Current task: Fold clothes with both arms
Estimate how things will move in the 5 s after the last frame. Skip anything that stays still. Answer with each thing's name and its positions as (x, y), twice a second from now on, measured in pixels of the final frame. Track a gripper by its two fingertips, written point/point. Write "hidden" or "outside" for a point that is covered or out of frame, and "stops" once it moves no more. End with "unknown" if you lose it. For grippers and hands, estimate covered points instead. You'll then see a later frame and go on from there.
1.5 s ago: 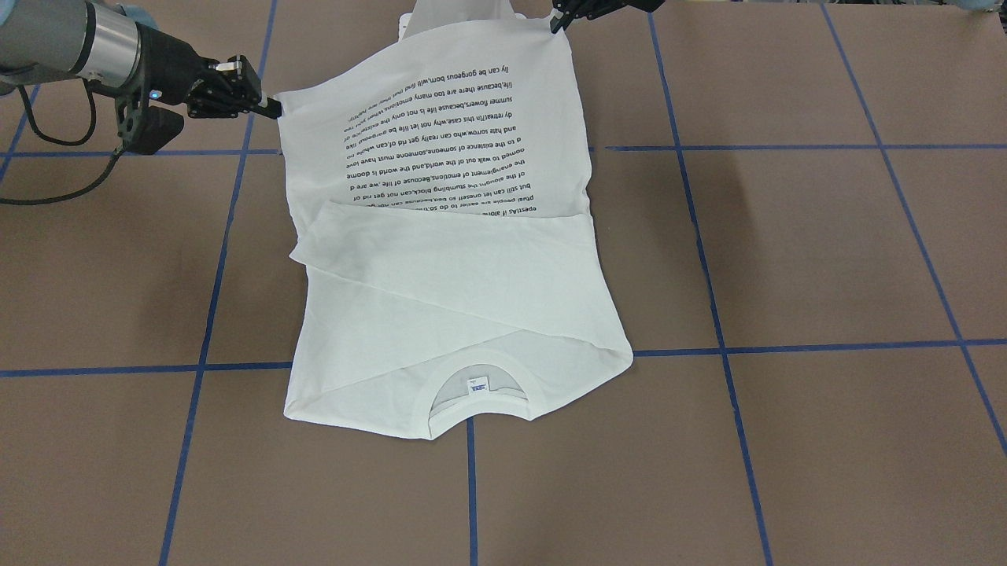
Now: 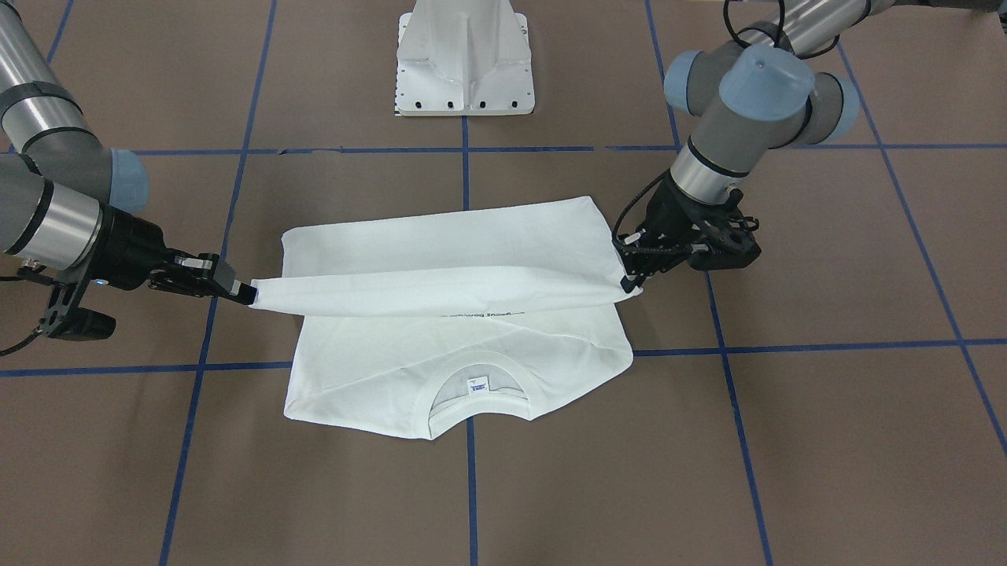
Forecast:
robot's left gripper: (626, 289)/(625, 289) (645, 326)/(644, 326) (637, 327)/(636, 327) (635, 328)/(634, 328) (646, 332)/(621, 335) (663, 329)/(613, 336) (666, 314)/(615, 321) (669, 309)/(616, 316) (671, 311)/(620, 317) stops
robot's right gripper: (254, 298)/(253, 298) (261, 322)/(260, 322) (264, 347)/(263, 347) (288, 374)/(287, 374) (306, 370)/(300, 369) (317, 372)/(280, 366) (324, 319)/(280, 318) (302, 265)/(259, 265) (317, 256)/(273, 256) (339, 252)/(294, 251) (337, 250)/(295, 250)

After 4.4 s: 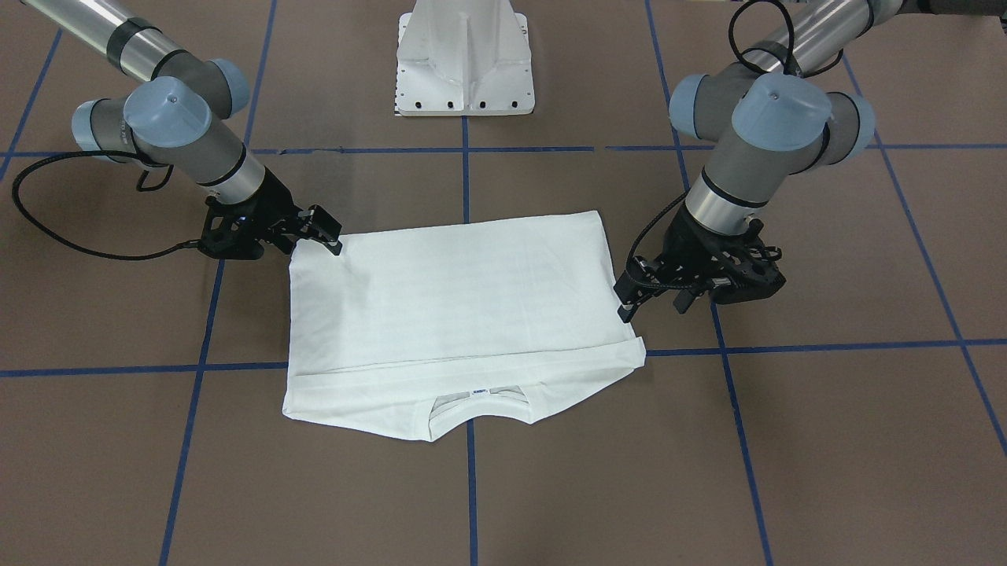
white T-shirt: (458, 319) (458, 319) (444, 312) (421, 301) (400, 275) (381, 227) (365, 189) stops
robot's left gripper: (675, 311)/(624, 319) (676, 311)/(625, 319) (676, 312)/(625, 319) (675, 311)/(623, 319) (673, 311)/(621, 318) (675, 313)/(624, 321) (674, 315)/(622, 322) (648, 299)/(596, 304) (554, 219)/(509, 227) (520, 187)/(479, 196) (522, 183)/(482, 193)
robot's right gripper: (338, 252)/(293, 251) (338, 250)/(294, 250) (324, 252)/(308, 252) (296, 237)/(294, 237) (278, 181)/(275, 181) (302, 85)/(300, 86) (324, 53)/(310, 58) (342, 77)/(299, 94) (305, 118)/(261, 136) (286, 131)/(241, 149) (284, 134)/(239, 151)

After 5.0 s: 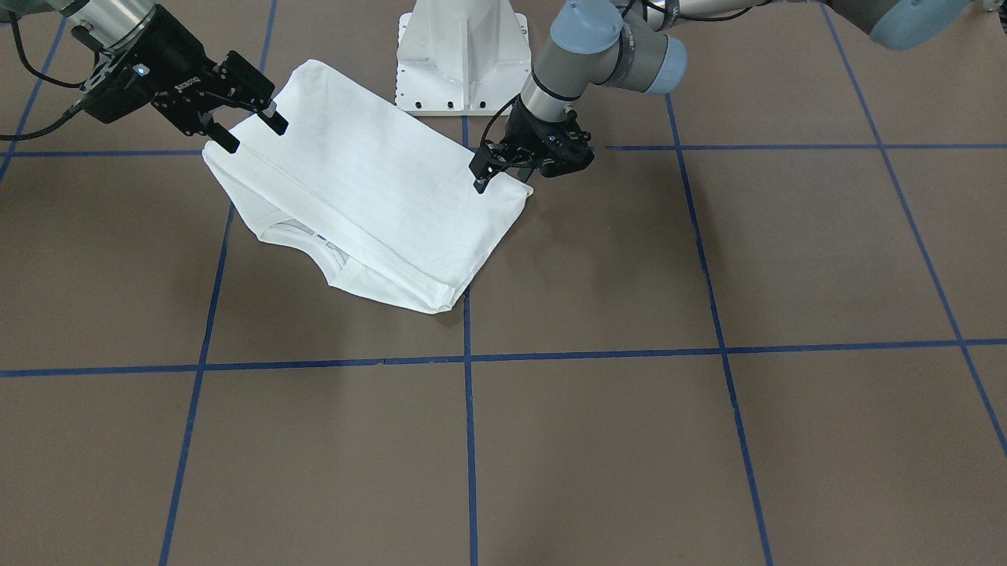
white T-shirt: (365, 189) (365, 189) (365, 189) (365, 189) (365, 189) (384, 204) (408, 228) (441, 280) (450, 309) (455, 333) (458, 349)
robot's left gripper: (522, 182)/(482, 192) (531, 189)/(491, 200) (531, 188)/(492, 200) (526, 188)/(492, 199) (505, 191)/(502, 192) (512, 204)/(509, 205) (545, 253)/(543, 254) (571, 331)/(568, 333) (549, 413)/(546, 414) (551, 447)/(548, 447) (550, 459)/(540, 461)
robot's right gripper: (284, 134)/(239, 151) (282, 136)/(237, 152) (281, 137)/(237, 154) (275, 144)/(230, 159) (270, 148)/(225, 163) (267, 153)/(222, 167) (266, 155)/(222, 169) (266, 163)/(221, 176) (264, 168)/(219, 180) (267, 171)/(222, 183) (270, 178)/(224, 190)

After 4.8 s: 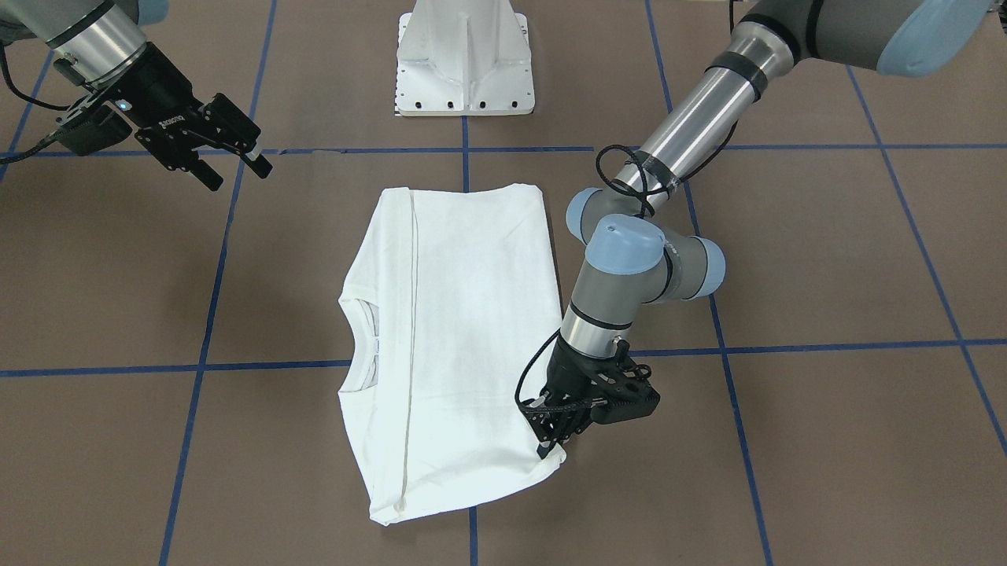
robot's left gripper: (547, 457)/(544, 457) (578, 466)/(538, 475) (613, 442)/(559, 450) (637, 327)/(584, 325) (653, 255)/(604, 248) (656, 253)/(607, 246) (649, 251)/(601, 245) (646, 254)/(598, 249) (639, 255)/(591, 250) (626, 258)/(579, 253) (618, 257)/(572, 252)
robot's right gripper: (268, 176)/(222, 188) (275, 185)/(229, 197) (309, 209)/(255, 215) (383, 227)/(320, 229) (423, 226)/(367, 229) (425, 222)/(372, 225) (420, 223)/(369, 226) (413, 221)/(363, 225) (403, 221)/(352, 226) (379, 220)/(327, 225) (358, 225)/(305, 230)

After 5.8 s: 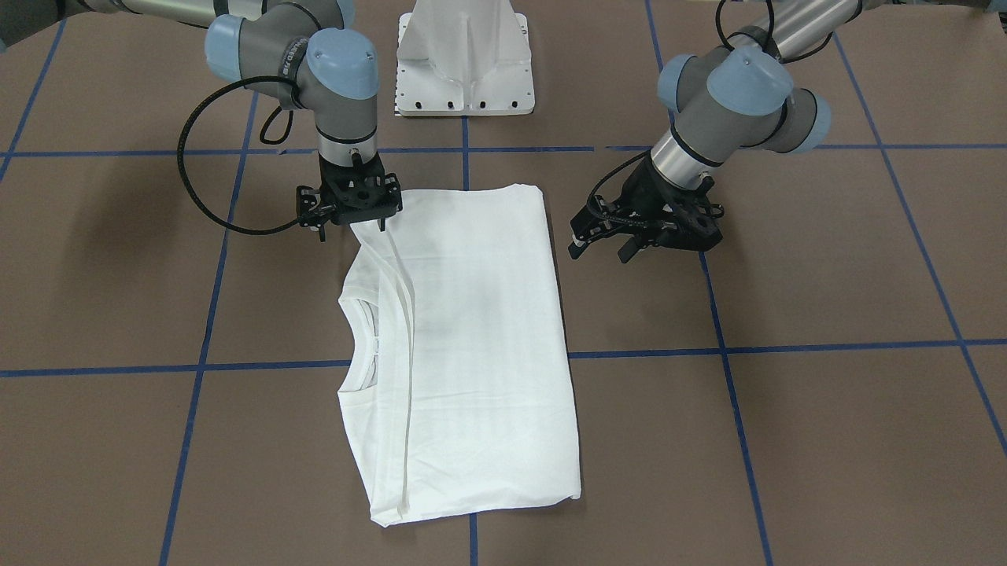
robot's right gripper: (379, 229)/(325, 239) (411, 248)/(357, 261) (422, 274)/(368, 286) (419, 295)/(366, 307) (407, 300)/(354, 313) (389, 310)/(334, 322) (317, 318)/(256, 333) (300, 307)/(233, 325) (372, 345)/(305, 366) (390, 367)/(326, 387) (401, 377)/(339, 397)

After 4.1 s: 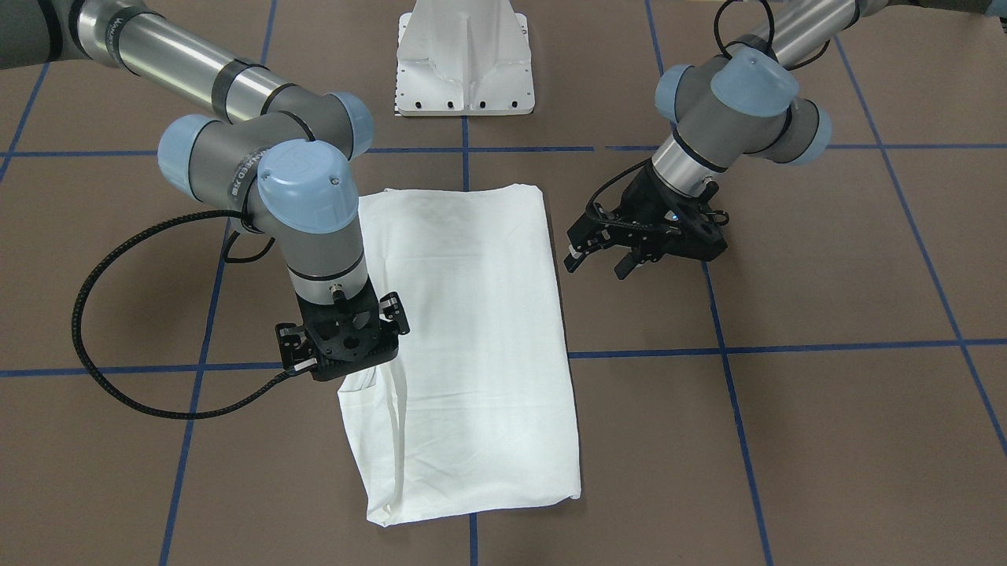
robot's left gripper: (615, 277)/(568, 269) (616, 277)/(569, 270) (621, 280)/(574, 273) (631, 277)/(583, 267) (629, 271)/(581, 260) (626, 269)/(578, 257) (621, 264)/(572, 250) (621, 254)/(572, 239) (605, 199)/(553, 188) (540, 148)/(496, 147) (542, 160)/(501, 167)
robot's right gripper: (382, 352)/(317, 373) (395, 372)/(332, 393) (404, 375)/(343, 396) (413, 359)/(356, 379) (404, 357)/(348, 376) (389, 365)/(332, 384) (338, 380)/(278, 400) (316, 378)/(253, 402) (314, 318)/(249, 343) (321, 236)/(256, 253) (330, 212)/(268, 222)

